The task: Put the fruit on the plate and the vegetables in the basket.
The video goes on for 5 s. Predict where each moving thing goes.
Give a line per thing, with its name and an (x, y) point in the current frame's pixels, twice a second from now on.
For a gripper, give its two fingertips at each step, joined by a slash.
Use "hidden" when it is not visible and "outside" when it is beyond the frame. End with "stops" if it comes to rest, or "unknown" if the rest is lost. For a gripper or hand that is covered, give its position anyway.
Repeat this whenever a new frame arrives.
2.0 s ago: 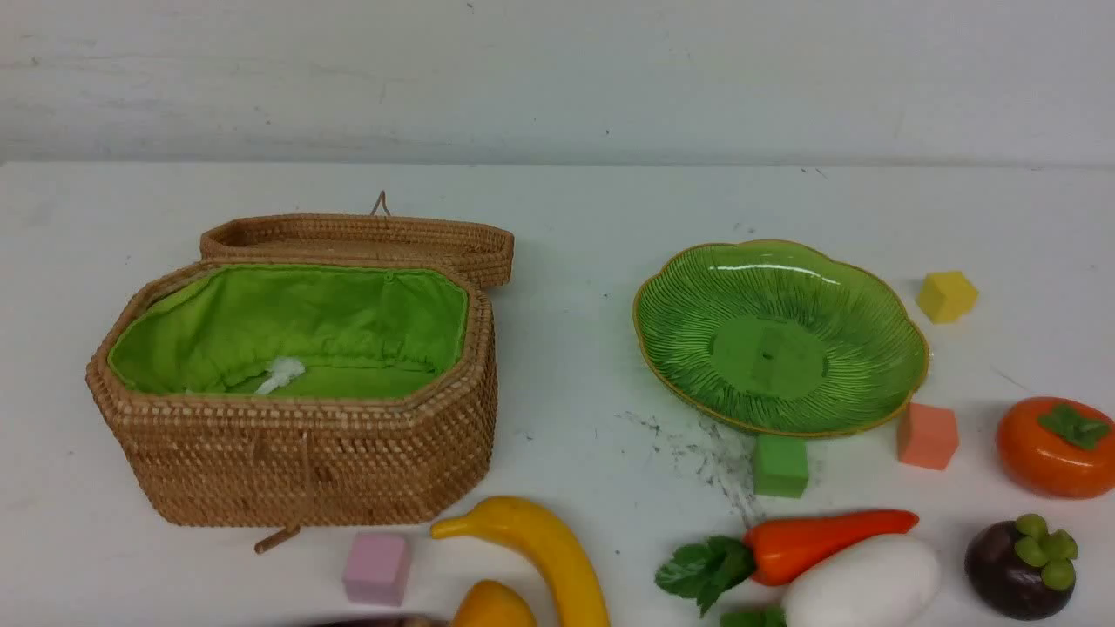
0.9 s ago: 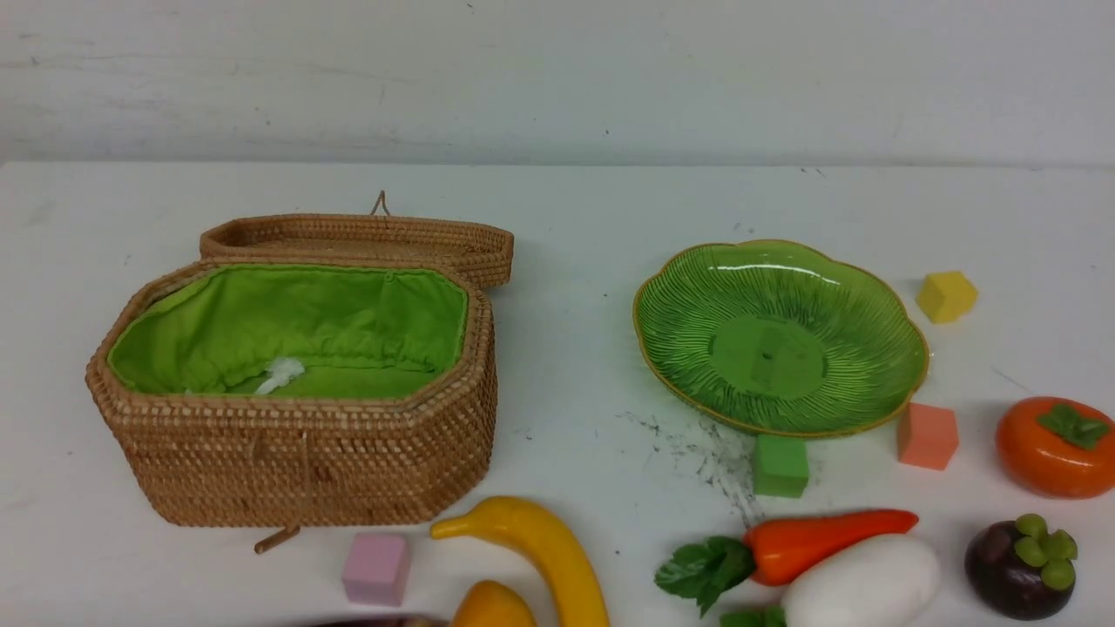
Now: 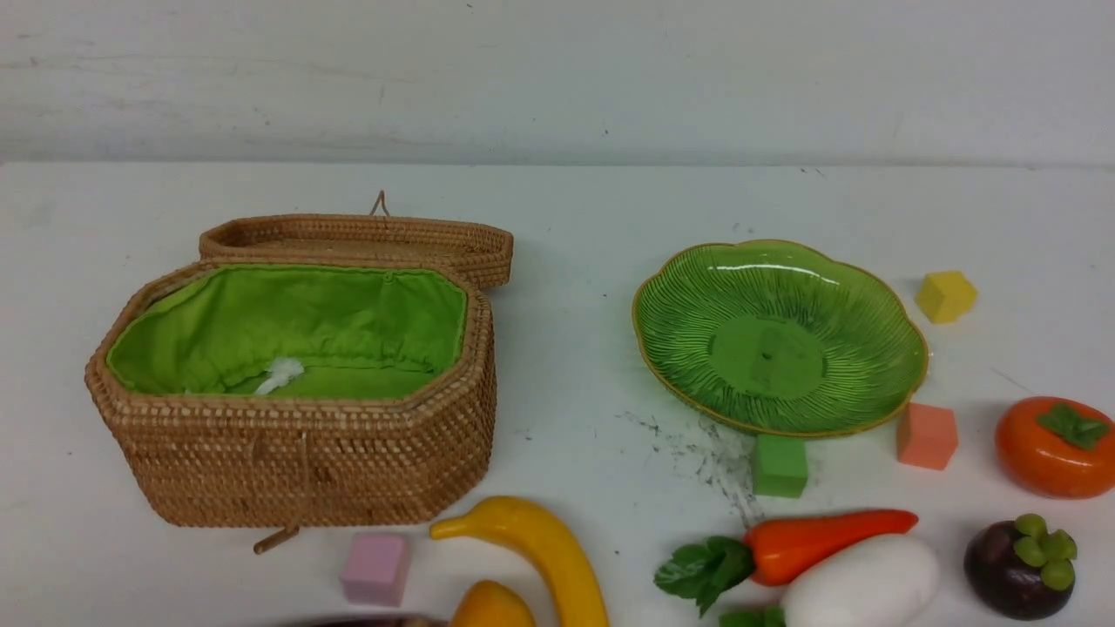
purple eggplant: (362, 623) (362, 623) (362, 623) (362, 623) (362, 623) (362, 623) (362, 623) (362, 623) (362, 623) hidden (200, 357)
robot's left gripper: outside outside outside (374, 549)/(395, 552) outside outside outside (275, 621)/outside outside outside (72, 391)/(112, 462)

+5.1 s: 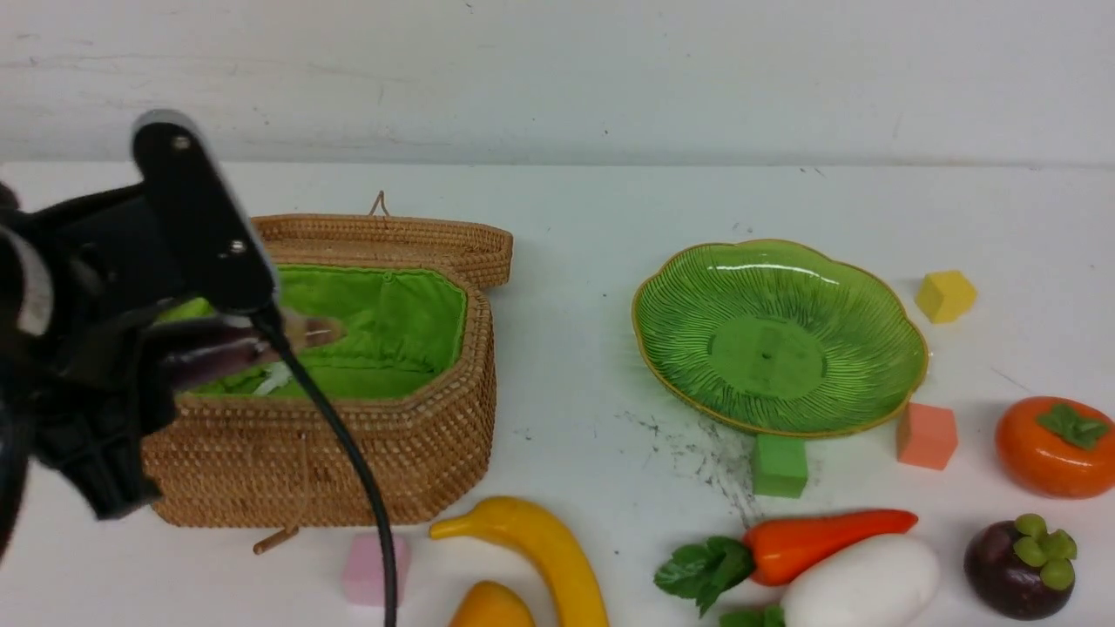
purple eggplant: (200, 357) (232, 358) (263, 358) (288, 369) (309, 387) (315, 383) hidden hidden hidden (315, 381) (315, 381)
robot's left gripper: (118, 342)/(150, 414) (243, 333)/(263, 394) (248, 350)/(267, 409) (282, 291)/(296, 351) (280, 274)/(309, 361) (302, 524)/(369, 615) (449, 575)/outside (398, 574)/(514, 594) (410, 611)/outside outside outside

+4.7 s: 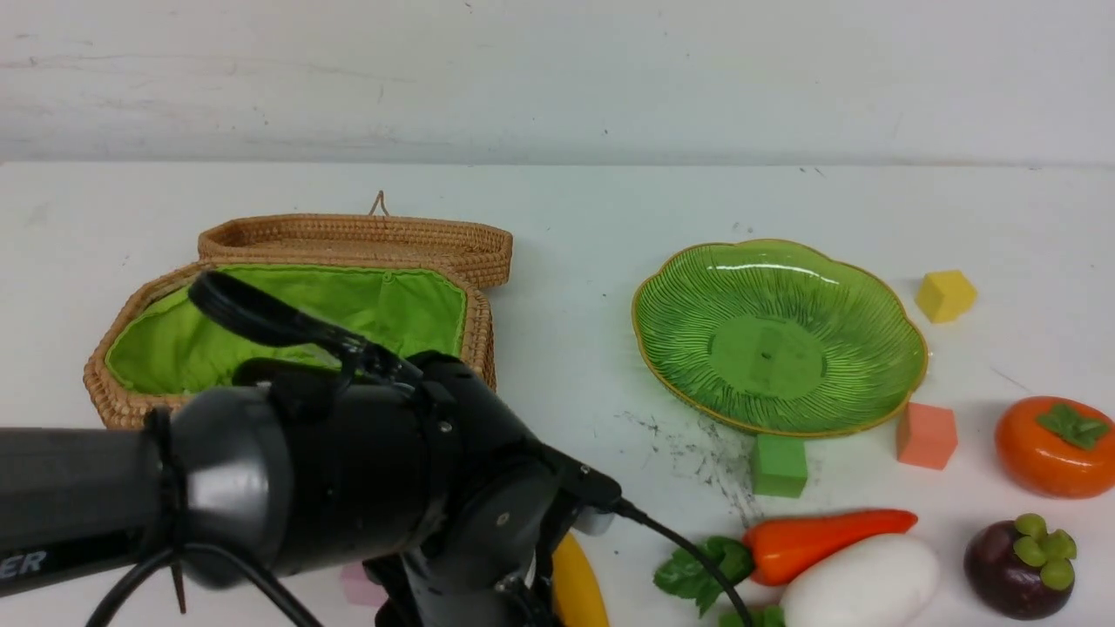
orange mango: hidden hidden hidden (530, 513) (652, 337) (701, 303) (733, 321) (802, 318) (799, 329) (789, 334) (786, 333)
robot's left gripper: outside outside outside (523, 493)/(615, 542) (625, 268)/(709, 286) (695, 263)/(768, 279) (682, 319)/(753, 326) (678, 328)/(758, 335) (602, 281)/(683, 295) (500, 444)/(588, 450) (515, 603)/(592, 591)

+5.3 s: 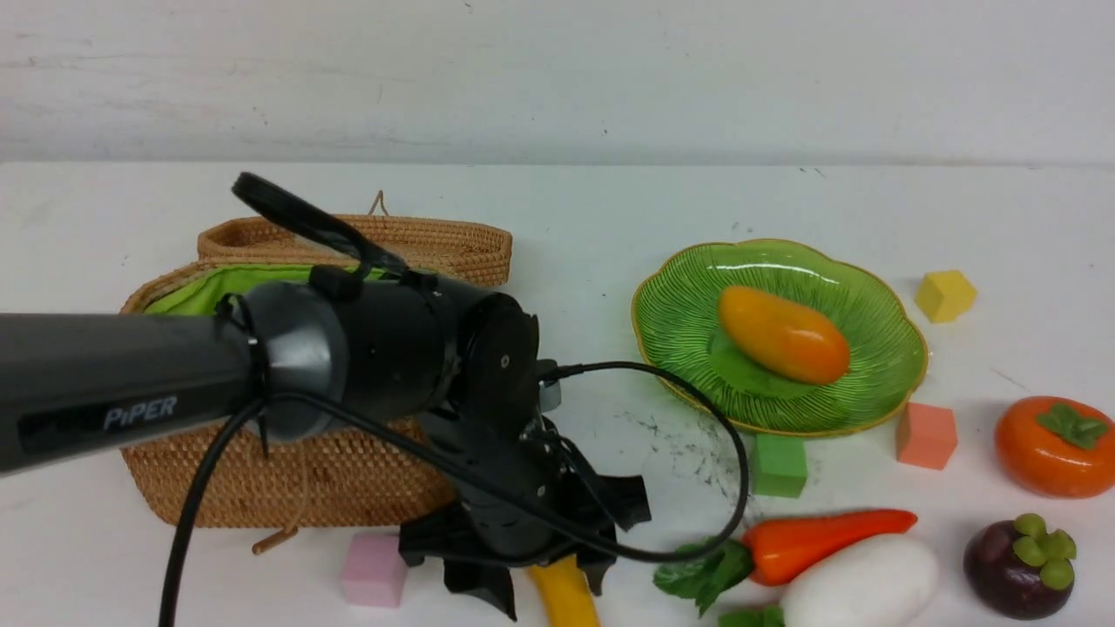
orange mango: (784, 333) (756, 365) (758, 359) (767, 348) (769, 347) (767, 350) (763, 357) (761, 368) (772, 331) (770, 288) (771, 304)
yellow banana: (538, 559) (532, 561) (535, 583) (554, 546) (565, 434) (571, 301) (685, 310) (749, 356) (762, 370) stops
robot's left gripper: (523, 600)/(599, 586) (525, 610)/(600, 598) outside outside (538, 505)/(568, 543) (570, 296)/(584, 341) (691, 306)/(695, 346) (772, 344)/(773, 385) (770, 305)/(775, 391) (697, 215)/(733, 270) (468, 57)/(468, 57)

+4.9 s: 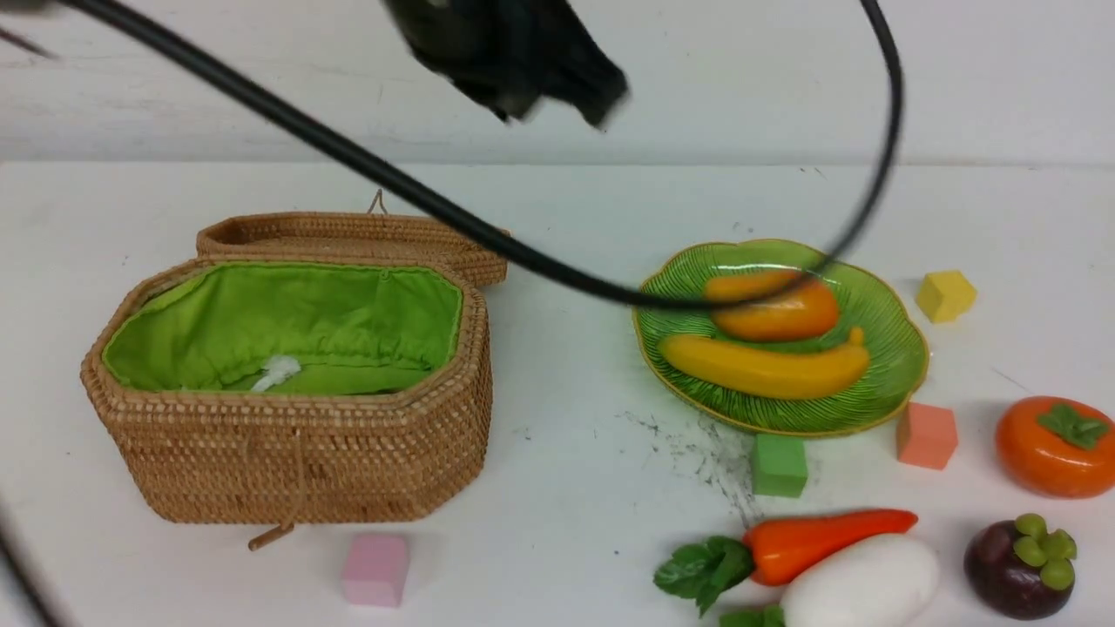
robot's left gripper: (515, 91)/(519, 94) (131, 288)/(131, 288) outside outside outside outside outside outside outside outside outside

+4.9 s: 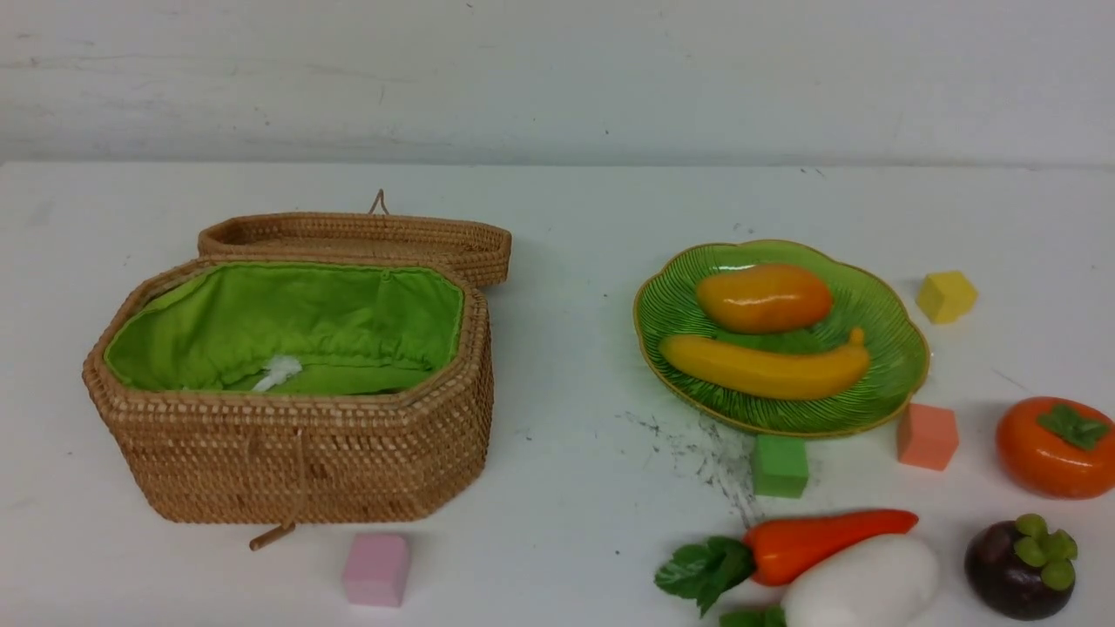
orange carrot with green leaves: (784, 550) (784, 550) (784, 550) (784, 550) (784, 550) (775, 540) (768, 528) stops
robot's right gripper: outside outside outside (904, 529)/(954, 554) (863, 514)/(928, 577) (832, 553)/(900, 610) (821, 558)/(891, 607) (847, 513)/(848, 513) (868, 522)/(907, 526) (818, 569)/(924, 614) (801, 620)/outside

